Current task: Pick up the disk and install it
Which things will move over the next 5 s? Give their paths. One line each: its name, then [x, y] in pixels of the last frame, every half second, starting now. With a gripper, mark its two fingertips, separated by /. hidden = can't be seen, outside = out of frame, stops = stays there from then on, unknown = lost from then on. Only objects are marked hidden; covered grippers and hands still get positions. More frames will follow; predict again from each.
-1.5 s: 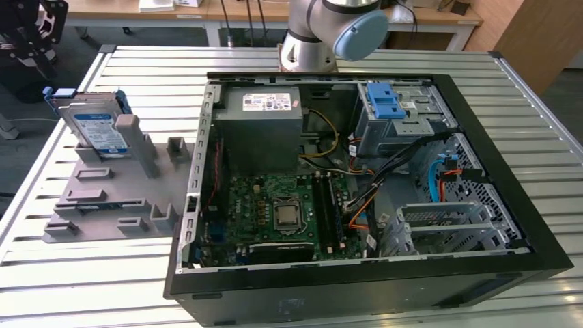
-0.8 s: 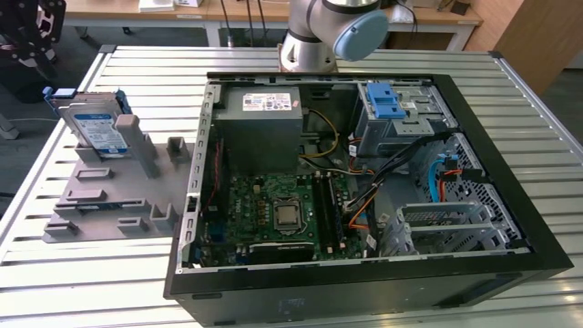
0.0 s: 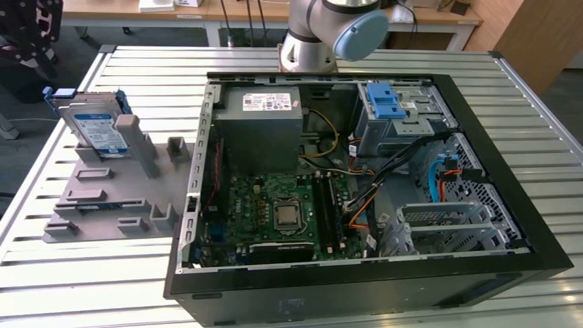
gripper: [52, 79]/[52, 80] [52, 80]/[52, 80] [52, 79]/[52, 80] [52, 80]/[52, 80] [52, 80]/[51, 80] [52, 80]/[51, 81] [57, 76]/[47, 85] [60, 71]/[42, 88] [63, 70]/[37, 93] [63, 73]/[36, 98] [64, 76]/[41, 101]

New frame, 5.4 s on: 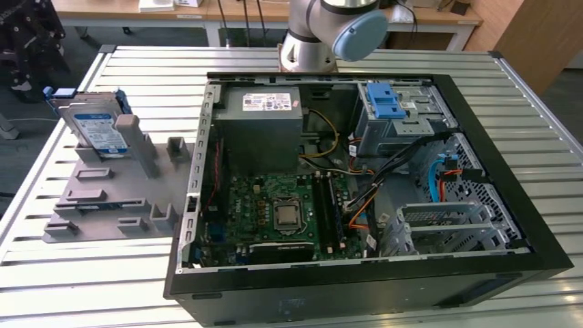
gripper: [64, 76]/[42, 102] [65, 76]/[43, 102] [67, 77]/[46, 103] [67, 78]/[49, 104] [70, 80]/[52, 106] [72, 82]/[55, 108] [73, 84]/[56, 110] [73, 87]/[56, 112] [74, 90]/[57, 115] stops

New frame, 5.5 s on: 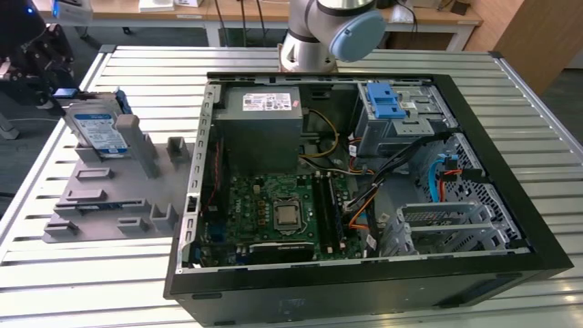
gripper: [74, 96]/[61, 118] [76, 98]/[63, 118] [76, 100]/[64, 119] [77, 102]/[66, 121] [78, 104]/[67, 122] stops

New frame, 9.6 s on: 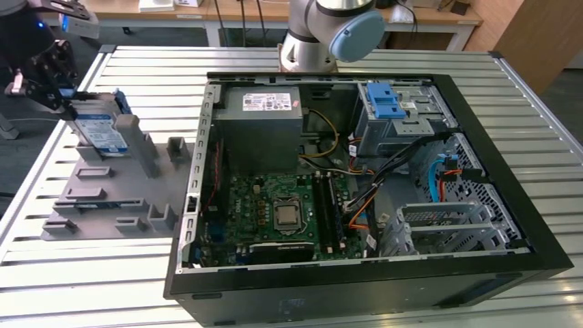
hard drive in blue caddy: [96, 124] [95, 122] [93, 120] [92, 118] [91, 115] [90, 114] [90, 114] [90, 113] [89, 110] [88, 108] [87, 106]
gripper: [78, 110]/[71, 121] [77, 109]/[70, 120] [75, 106]/[68, 118] [74, 104]/[67, 115] [72, 101]/[65, 113] [71, 100]/[64, 112] [71, 100]/[64, 111] [70, 99]/[63, 110] [69, 96]/[61, 108] [67, 94]/[59, 105] [65, 91]/[58, 102]

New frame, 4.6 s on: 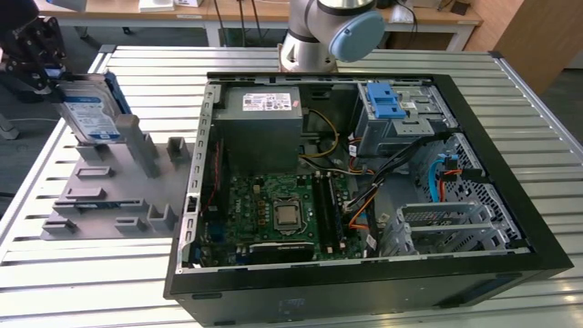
hard drive in blue caddy: [87, 108] [86, 106] [85, 104] [84, 102] [83, 100] [83, 98] [82, 97] [82, 96] [81, 94] stops
gripper: [66, 93]/[59, 104] [65, 91]/[57, 102] [63, 88]/[56, 99] [62, 86]/[55, 98] [61, 84]/[53, 96] [61, 83]/[53, 94] [60, 82]/[52, 93] [59, 80]/[51, 91] stops

